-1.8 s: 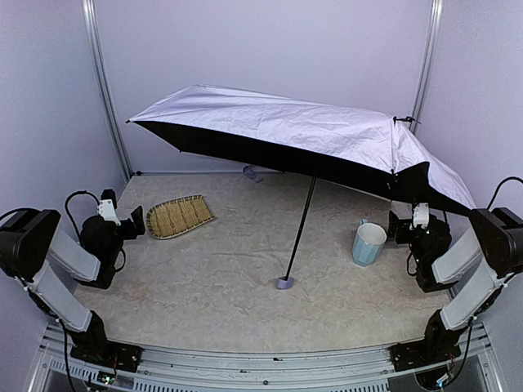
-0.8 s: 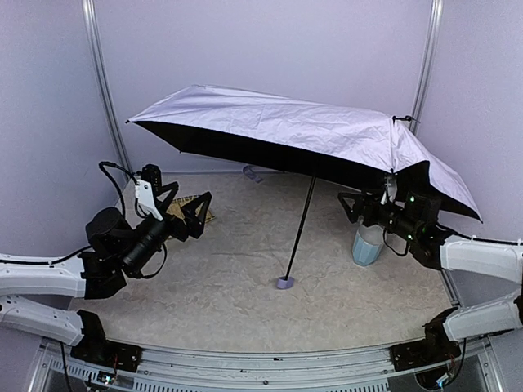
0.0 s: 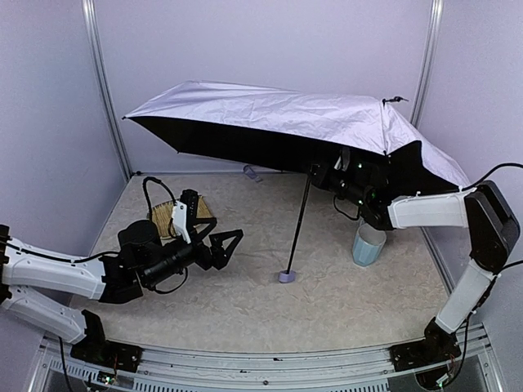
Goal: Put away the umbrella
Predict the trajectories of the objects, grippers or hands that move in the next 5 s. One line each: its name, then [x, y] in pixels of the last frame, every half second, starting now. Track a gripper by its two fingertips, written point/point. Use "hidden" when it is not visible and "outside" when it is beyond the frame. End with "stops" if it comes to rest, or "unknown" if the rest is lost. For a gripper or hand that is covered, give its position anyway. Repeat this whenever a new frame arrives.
lavender umbrella with black lining: [299, 141] [262, 104] [242, 98] [233, 109] [233, 110] [232, 100] [233, 98] [236, 97] [234, 97] [231, 99] [235, 104]
robot's left gripper: [217, 221]/[241, 233] [238, 219]/[258, 236] [241, 223]/[250, 235] [246, 227]/[253, 236] [257, 239]/[258, 239] [256, 239]/[257, 240] [255, 236]/[256, 236] [255, 237]/[256, 238] [257, 239]/[257, 239] [258, 233]/[258, 234] [254, 226]/[255, 226]
robot's right gripper: [302, 162]/[304, 163] [257, 129]/[257, 130] [246, 131]/[246, 131] [237, 137]/[237, 137] [240, 130]/[239, 129] [245, 98]/[245, 100] [248, 90]/[250, 95] [254, 85]/[255, 90] [250, 86]/[250, 91] [245, 92]/[245, 93] [242, 100]/[256, 102]

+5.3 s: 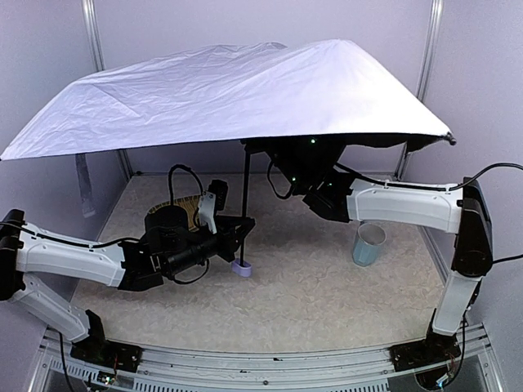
lavender umbrella with black lining: [241, 108] [252, 121] [252, 133] [239, 167] [236, 185] [239, 189] [245, 197] [256, 198] [268, 165] [268, 119] [258, 156]
robot's left gripper: [251, 221]/[253, 221] [251, 223]/[252, 224] [249, 222]/[250, 222] [237, 209]/[238, 210] [234, 209]/[235, 210] [239, 216]/[240, 217] [233, 223]/[234, 224] [238, 225]/[241, 228] [222, 226]/[236, 241] [116, 201]/[140, 190] [100, 207]/[121, 193]
robot's right gripper: [240, 107]/[257, 106] [246, 96]/[266, 94] [243, 95]/[250, 95] [225, 103]/[230, 101] [223, 116]/[228, 114] [223, 134]/[228, 132] [227, 148]/[232, 146] [238, 151]/[242, 149] [255, 90]/[260, 89] [279, 20]/[284, 19] [233, 209]/[236, 205]

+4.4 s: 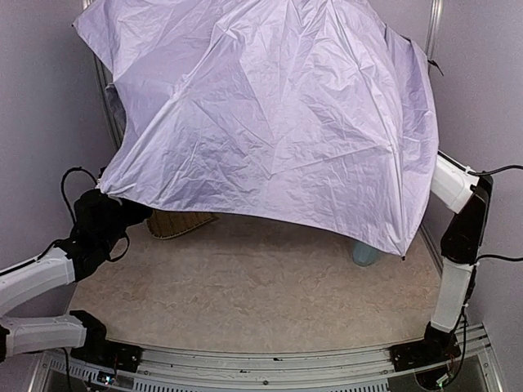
lavender umbrella with black lining: [270, 113] [260, 149] [250, 186] [258, 177] [267, 188] [267, 194] [262, 186] [258, 183] [254, 231] [256, 237] [260, 236]
robot's left gripper: [125, 199]/[149, 190] [98, 207]/[119, 192] [110, 200]/[129, 189] [82, 161]/[98, 149] [136, 115]/[156, 117] [216, 110]/[235, 125] [225, 111]/[234, 118] [221, 115]/[228, 119] [234, 194]/[239, 199] [241, 193]/[247, 199] [246, 195]/[251, 201]
robot's right gripper: [280, 15]/[285, 14] [230, 206]/[233, 201] [250, 179]/[252, 176] [254, 150]/[257, 148] [254, 165]/[256, 162] [240, 170]/[242, 167] [237, 169]/[240, 165] [227, 159]/[229, 156] [243, 229]/[245, 226] [247, 227]/[249, 224] [248, 226]/[250, 223]

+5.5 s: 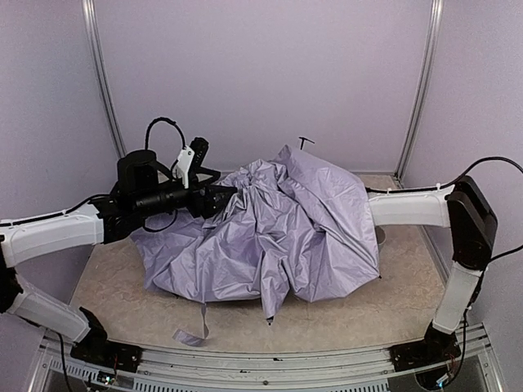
lavender umbrella with black lining: [266, 231] [291, 153] [308, 114] [305, 114] [304, 115] [307, 114] [304, 157] [291, 196] [295, 191] [314, 144] [299, 149]
robot's left gripper: [221, 176]/[237, 192] [189, 166]/[211, 184] [181, 170]/[206, 185] [195, 183]/[219, 200] [201, 186]/[221, 199] [207, 192]/[210, 194] [223, 189]/[223, 189] [254, 190]/[254, 190] [221, 183]/[243, 188] [201, 166]/[224, 166] [189, 160]/[214, 161]
robot's right gripper: [255, 219]/[256, 215] [291, 146]/[294, 142] [335, 103]/[339, 99] [325, 91]/[329, 88] [310, 103]/[314, 100] [312, 96]/[316, 93] [306, 152]/[308, 147] [293, 163]/[294, 157] [312, 170]/[314, 165] [334, 114]/[336, 109] [326, 106]/[326, 101]

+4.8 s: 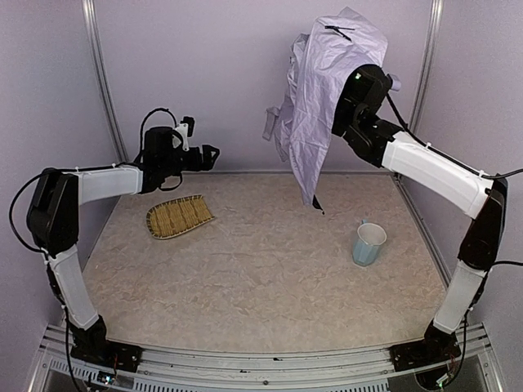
lavender umbrella with black lining: [327, 97] [254, 233] [229, 268] [227, 271] [227, 273] [237, 264] [257, 259] [260, 258] [252, 263] [242, 270] [231, 276]
robot's left gripper: [194, 152]/[218, 152] [174, 165]/[201, 168] [199, 200]/[220, 214] [203, 205]/[224, 220] [205, 207]/[225, 223] [221, 234]/[238, 263] [215, 283]/[223, 323] [232, 301]/[228, 334] [237, 270]/[237, 270] [213, 209]/[213, 209] [218, 231]/[218, 232]
robot's right gripper: [345, 72]/[347, 68] [261, 212]/[260, 207] [250, 279]/[252, 263] [258, 275]/[263, 246] [274, 277]/[277, 266] [281, 270]/[282, 269] [301, 267]/[301, 266] [301, 268]/[301, 267] [290, 276]/[290, 275] [269, 292]/[269, 291] [267, 302]/[267, 285]

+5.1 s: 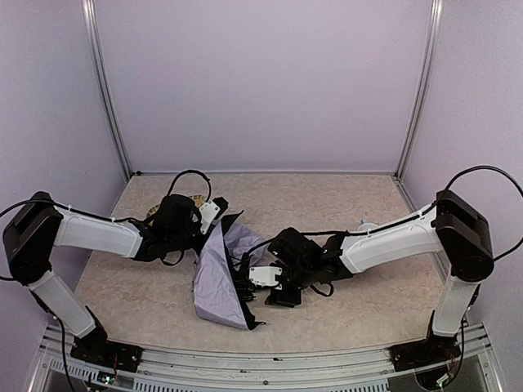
lavender umbrella with black lining: [229, 278] [230, 279] [230, 277] [231, 271] [233, 266] [235, 267] [235, 260] [237, 258] stops
robot's left gripper: [219, 232]/[219, 232] [224, 234]/[224, 234] [224, 234]/[224, 234] [215, 226]/[228, 237] [198, 206]/[219, 220] [225, 235]/[241, 265] [234, 244]/[234, 244] [234, 247]/[234, 247] [235, 248]/[235, 248] [236, 249]/[236, 249] [224, 230]/[234, 235]
robot's right gripper: [266, 303]/[267, 282] [253, 279]/[261, 241] [212, 249]/[225, 237] [217, 245]/[217, 245] [241, 227]/[241, 227] [244, 240]/[245, 240] [245, 244]/[245, 244] [254, 246]/[259, 244] [241, 258]/[250, 226] [240, 278]/[238, 253] [243, 270]/[243, 261]

